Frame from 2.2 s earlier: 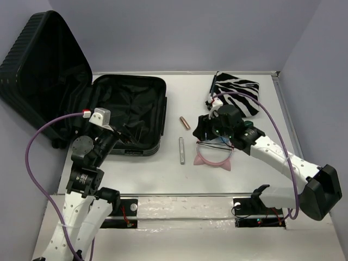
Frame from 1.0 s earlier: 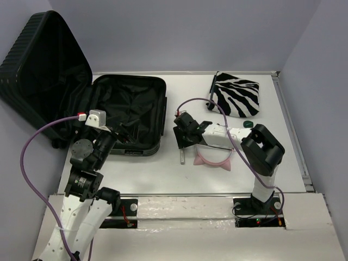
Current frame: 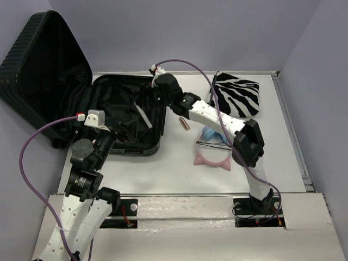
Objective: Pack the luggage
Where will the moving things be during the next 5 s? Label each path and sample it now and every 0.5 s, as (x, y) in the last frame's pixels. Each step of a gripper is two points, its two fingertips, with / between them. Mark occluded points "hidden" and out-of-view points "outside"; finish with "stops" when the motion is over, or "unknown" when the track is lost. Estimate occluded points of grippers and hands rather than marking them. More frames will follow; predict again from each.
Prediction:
slim silver stick: (143, 115) (138, 121) (137, 122) (136, 123) (136, 123) (135, 123) (132, 123) stops
rose-gold lipstick tube: (185, 123) (185, 121) (184, 118) (182, 112) (158, 113) (139, 116) (129, 119) stops
round dark green compact: hidden hidden hidden hidden hidden (248, 125) (248, 125) (248, 125) (248, 125) (244, 124) (184, 116)
robot's right gripper: (137, 102)/(148, 99) (178, 111)/(186, 110) (183, 125)/(188, 123) (180, 111)/(183, 110) (149, 107)/(152, 107) (149, 103)/(157, 100) (241, 114)/(250, 118) (245, 122)/(254, 126) (248, 123)/(251, 124) (249, 121)/(249, 121) (203, 99)/(203, 99)

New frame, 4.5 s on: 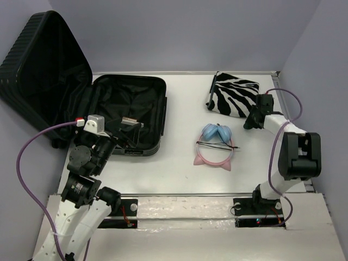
round dark green compact: (248, 125) (188, 117) (145, 111) hidden hidden hidden hidden hidden hidden hidden hidden
pink and blue cat-ear headphones: (215, 146) (215, 146) (215, 146) (215, 146) (215, 146) (215, 145) (207, 139) (167, 114) (129, 113) (127, 122) (127, 122)
robot's left gripper: (122, 117)/(140, 122) (122, 117)/(140, 122) (121, 117)/(139, 121) (121, 118)/(140, 122) (122, 118)/(140, 122) (122, 118)/(140, 122) (122, 118)/(140, 122) (118, 118)/(137, 121) (114, 118)/(133, 118) stops
robot's right gripper: (249, 124)/(249, 124) (215, 102)/(215, 102) (141, 112)/(152, 109) (221, 132)/(234, 134) (232, 143)/(241, 146) (230, 152)/(236, 154) (231, 147)/(232, 147) (179, 110)/(180, 110) (143, 108)/(144, 108) (134, 105)/(145, 104) (205, 80)/(219, 86)

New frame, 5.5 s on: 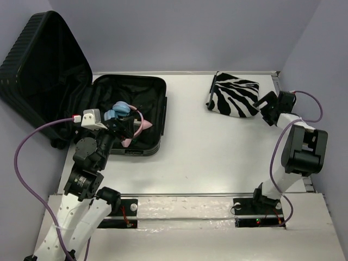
folded zebra-print cloth: (234, 96) (232, 98) (224, 109) (218, 124) (218, 124) (218, 124) (218, 124) (218, 122) (208, 101) (166, 72) (130, 65)
robot's left gripper: (114, 118)/(133, 116) (127, 117)/(144, 117) (162, 111)/(177, 112) (190, 107)/(207, 111) (195, 110)/(210, 113) (195, 114)/(209, 116) (208, 116)/(212, 116) (210, 115)/(212, 115) (207, 88)/(209, 88) (157, 52)/(158, 51) (113, 58)/(114, 57)
robot's right gripper: (254, 104)/(263, 116) (247, 109)/(248, 111) (233, 127)/(234, 129) (229, 138)/(236, 146) (229, 138)/(237, 145) (228, 137)/(235, 145) (228, 140)/(232, 143) (226, 139)/(227, 140) (220, 116)/(222, 117) (186, 69)/(188, 70) (139, 87)/(141, 87)

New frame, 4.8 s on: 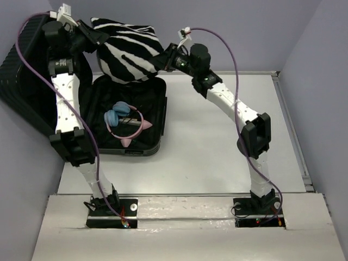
black hard-shell suitcase: (82, 92) (82, 92) (82, 92) (82, 92) (82, 92) (82, 92) (82, 92) (82, 92) (92, 93) (113, 94) (161, 100)
pink and blue cat-ear headphones: (127, 122) (127, 122) (127, 122) (126, 123) (125, 123) (125, 123) (123, 123) (123, 123) (126, 123) (138, 123) (172, 134)
folded zebra-print cloth: (129, 52) (131, 91) (132, 113) (131, 113) (131, 113) (131, 113) (129, 113) (128, 113) (131, 113) (143, 113) (180, 124)
robot's left gripper: (109, 36)/(110, 35) (116, 104)/(125, 94) (84, 97)/(101, 86) (56, 131)/(73, 115) (127, 105)/(139, 101) (115, 108)/(126, 101) (95, 105)/(109, 94) (41, 128)/(53, 111) (37, 116)/(41, 111) (76, 114)/(76, 114) (117, 113)/(119, 113)
robot's right gripper: (149, 60)/(150, 60) (143, 116)/(151, 114) (152, 112)/(162, 109) (149, 114)/(149, 114) (155, 117)/(155, 117) (158, 117)/(158, 117) (171, 115)/(171, 115) (175, 128)/(183, 123) (172, 133)/(179, 128) (172, 132)/(180, 127) (199, 112)/(213, 112)

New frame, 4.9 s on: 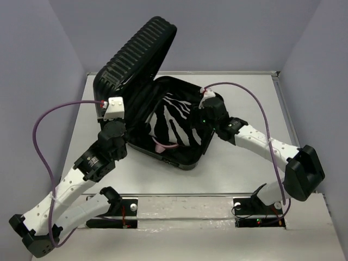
black hard-shell suitcase: (156, 98) (184, 110) (185, 111) (172, 103) (169, 102) (171, 104) (174, 106) (173, 106) (173, 110) stops
pink and blue cat-ear headphones: (169, 130) (186, 148) (186, 148) (177, 134) hidden hidden (163, 125) (163, 125) hidden hidden hidden
folded zebra-print cloth: (175, 120) (201, 142) (201, 144) (188, 125) hidden hidden hidden hidden hidden hidden hidden
robot's left gripper: (111, 115)/(112, 115) (128, 109)/(130, 109) (130, 109)/(131, 108) (125, 112)/(126, 112) (154, 123)/(156, 124) (182, 128)/(195, 141) (138, 77)/(155, 75) (126, 79)/(142, 74) (108, 72)/(128, 66) (113, 66)/(126, 62) (129, 72)/(129, 72)
robot's right gripper: (187, 119)/(195, 118) (232, 116)/(249, 121) (241, 137)/(257, 142) (230, 115)/(232, 115) (217, 96)/(219, 96) (207, 94)/(214, 96) (208, 96)/(221, 101) (221, 99)/(238, 101) (249, 110)/(267, 113) (239, 112)/(239, 112) (221, 126)/(221, 126)

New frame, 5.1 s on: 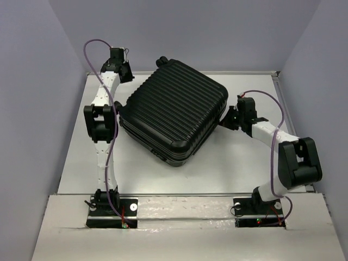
black hard-shell suitcase: (173, 111) (167, 113) (169, 119) (169, 119) (169, 119) (168, 118) (166, 114) (166, 112) (165, 110) stops
robot's left gripper: (132, 80)/(132, 80) (129, 113)/(129, 113) (129, 129)/(129, 129) (103, 92)/(103, 92) (118, 55)/(121, 54) (118, 60)/(127, 56) (124, 79)/(132, 75) (115, 98)/(122, 95) (116, 130)/(124, 127) (103, 101)/(115, 97) (108, 70)/(120, 63)
robot's right gripper: (219, 123)/(219, 123) (211, 110)/(211, 110) (191, 75)/(199, 79) (209, 86)/(209, 86) (186, 158)/(186, 158) (198, 155)/(198, 155) (204, 141)/(204, 141) (204, 123)/(204, 123) (194, 80)/(204, 82) (210, 76)/(210, 76) (203, 131)/(203, 131)

